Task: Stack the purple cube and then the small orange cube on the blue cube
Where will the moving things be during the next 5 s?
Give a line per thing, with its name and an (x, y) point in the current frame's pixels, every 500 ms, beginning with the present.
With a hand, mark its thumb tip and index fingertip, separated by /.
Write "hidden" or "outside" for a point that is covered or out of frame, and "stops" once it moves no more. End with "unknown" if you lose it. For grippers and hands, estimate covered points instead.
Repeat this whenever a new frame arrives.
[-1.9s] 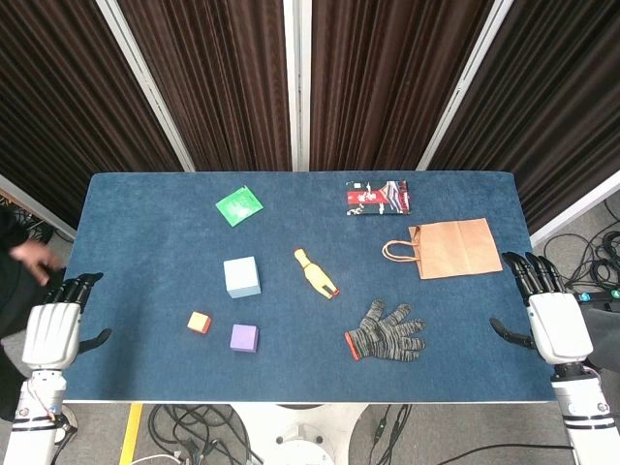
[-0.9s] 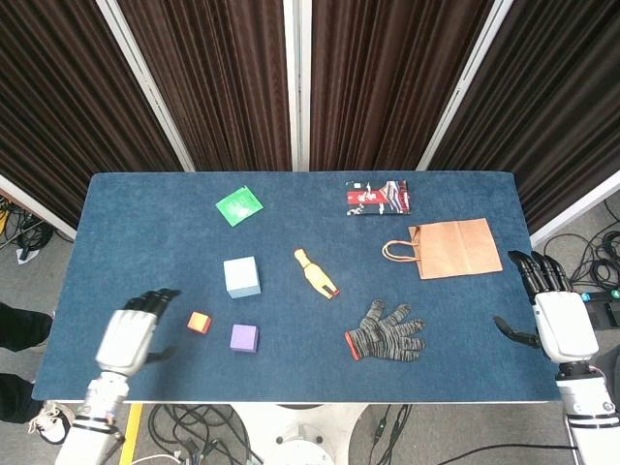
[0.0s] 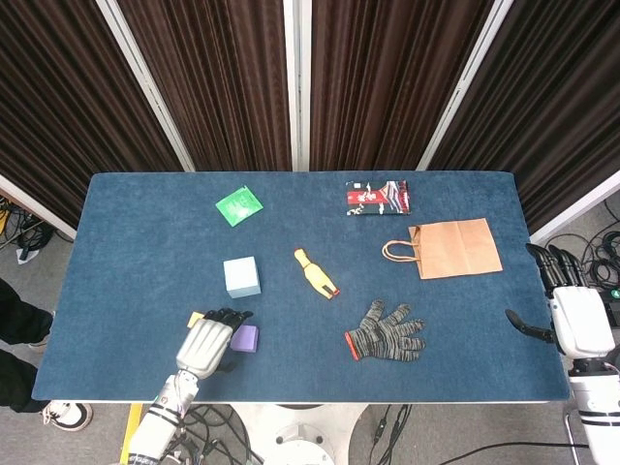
purple cube: (244, 338) (244, 338) (242, 339) (221, 320) (226, 284) (240, 272) (239, 267) (238, 266) (238, 268) stops
left robot hand: (237, 364)/(253, 314) (243, 359)/(260, 315) (239, 357)/(257, 316) (217, 338)/(231, 293) (228, 297)/(239, 257) (242, 285)/(258, 247) (241, 280)/(254, 242) (240, 277)/(252, 240) (242, 279)/(253, 243) (242, 281)/(252, 244) (237, 283)/(249, 232)

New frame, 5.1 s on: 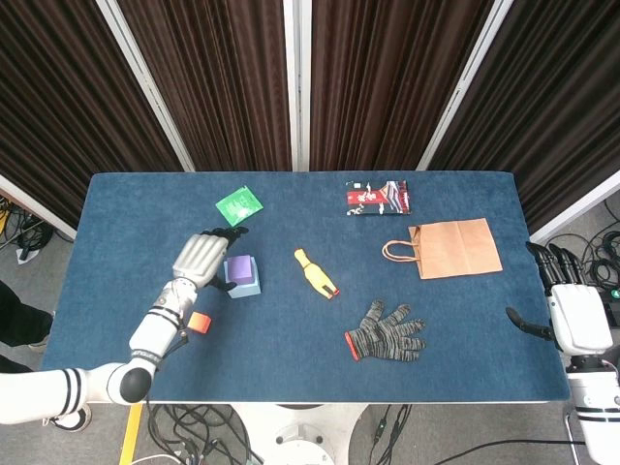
small orange cube: (199, 323) (199, 323) (199, 323) (199, 323) (199, 323) (199, 323) (199, 323) (197, 324) (180, 304) (176, 263) (208, 255)
left robot hand: (235, 284)/(248, 230) (179, 317)/(186, 261) (174, 338)/(189, 295) (192, 340)/(209, 301) (199, 335)/(216, 302) (199, 335)/(216, 303) (199, 335)/(215, 305) (197, 336)/(213, 308) (183, 316)/(193, 286) (181, 275)/(187, 242) (213, 265)/(222, 232)

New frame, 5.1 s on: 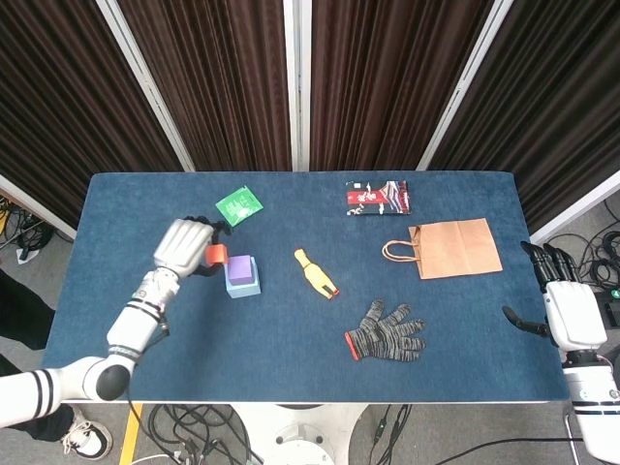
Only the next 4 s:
small orange cube: (216, 255) (227, 255) (234, 264) stops
left robot hand: (221, 265)/(231, 232) (233, 266)/(241, 234) (242, 274)/(249, 243) (247, 274)/(253, 244) (246, 273)/(253, 244) (244, 272)/(251, 243) (243, 275)/(250, 243) (211, 279)/(217, 234) (160, 282)/(163, 219)

